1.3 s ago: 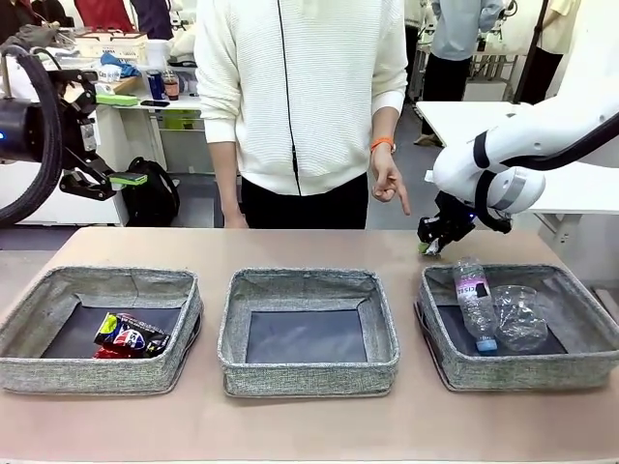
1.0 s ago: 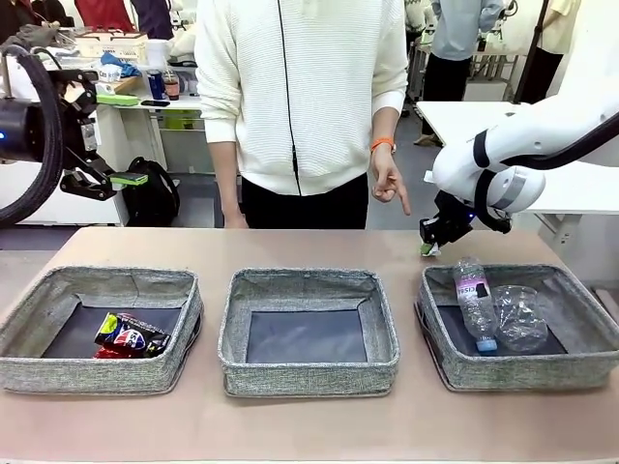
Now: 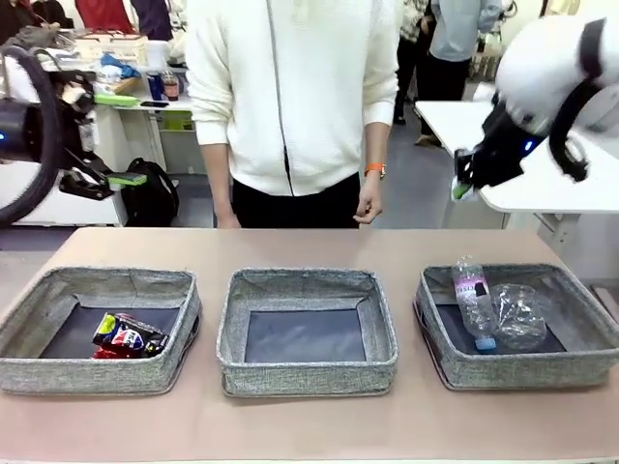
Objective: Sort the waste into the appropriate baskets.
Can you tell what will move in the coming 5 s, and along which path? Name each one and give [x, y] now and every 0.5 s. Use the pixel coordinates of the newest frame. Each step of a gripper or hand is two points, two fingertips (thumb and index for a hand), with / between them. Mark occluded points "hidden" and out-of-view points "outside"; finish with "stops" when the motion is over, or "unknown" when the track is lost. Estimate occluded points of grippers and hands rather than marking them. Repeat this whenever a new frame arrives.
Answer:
crumpled white paper: [464, 190] [487, 190] [476, 185] [418, 133] [352, 71] [309, 28] stops
hand on the left: [242, 243]/[233, 256] [230, 244]/[221, 257] [224, 245]/[215, 258] [236, 245]/[227, 257] [251, 243]/[242, 257] [261, 243]/[253, 256] stops
hand on the right: [358, 217]/[362, 222] [349, 241]/[357, 252] [346, 245]/[354, 258] [353, 245]/[360, 257] [361, 243]/[368, 257] [365, 242]/[371, 256] [364, 241]/[370, 254] [363, 240]/[369, 253] [352, 228]/[359, 241] [319, 210]/[327, 231] [303, 213]/[318, 241]
robot's right gripper: [459, 198]/[455, 197] [484, 194]/[478, 193] [479, 202]/[474, 200] [412, 134]/[402, 135] [323, 79]/[312, 79] [307, 36]/[296, 36] [307, 46]/[296, 46] stops

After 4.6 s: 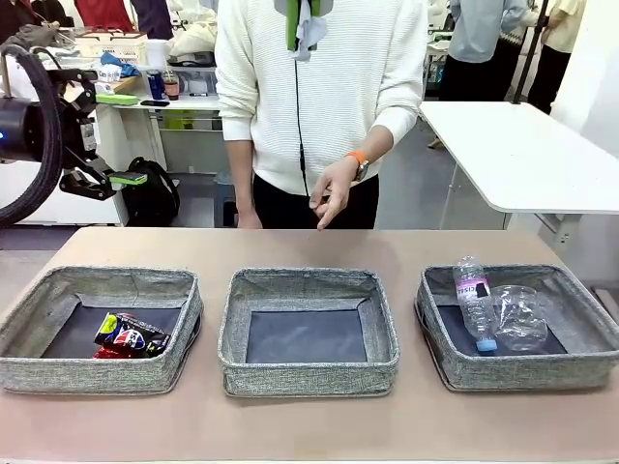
crumpled white paper: [309, 33] [312, 41] [326, 79] [354, 211] [348, 276] [339, 287] [328, 309] [294, 361] stops
hand on the left: [263, 242]/[254, 255] [261, 242]/[252, 255] [261, 242]/[252, 255] [260, 242]/[252, 255] [259, 241]/[250, 255] [258, 241]/[250, 254] [258, 241]/[249, 254] [254, 242]/[245, 255] [241, 243]/[233, 256] [232, 244]/[223, 257] [227, 245]/[219, 258]
hand on the right: [312, 206]/[320, 229] [303, 213]/[318, 241] [304, 213]/[319, 241] [304, 213]/[318, 241] [304, 215]/[317, 241] [304, 217]/[318, 242] [304, 218]/[318, 243] [309, 221]/[322, 244] [336, 235]/[345, 251] [350, 243]/[356, 256] [343, 246]/[350, 258]
robot's right gripper: [307, 45]/[297, 45] [308, 45]/[297, 45] [317, 60]/[307, 60] [358, 225]/[351, 225] [347, 295]/[341, 296] [354, 291]/[318, 290] [362, 287]/[310, 285] [365, 284]/[310, 281] [372, 249]/[313, 236] [405, 186]/[358, 119] [439, 171]/[443, 74]

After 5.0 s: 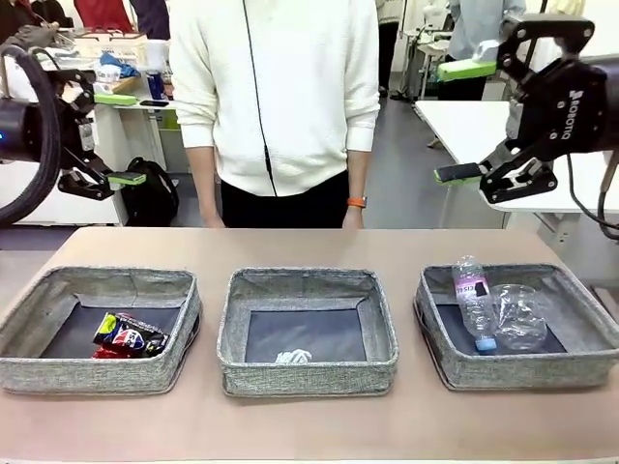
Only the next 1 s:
hand on the left: [227, 245]/[219, 258] [237, 245]/[228, 258] [247, 245]/[238, 258]
robot's right gripper: [439, 171]/[443, 74] [431, 192]/[423, 102] [435, 190]/[428, 99]

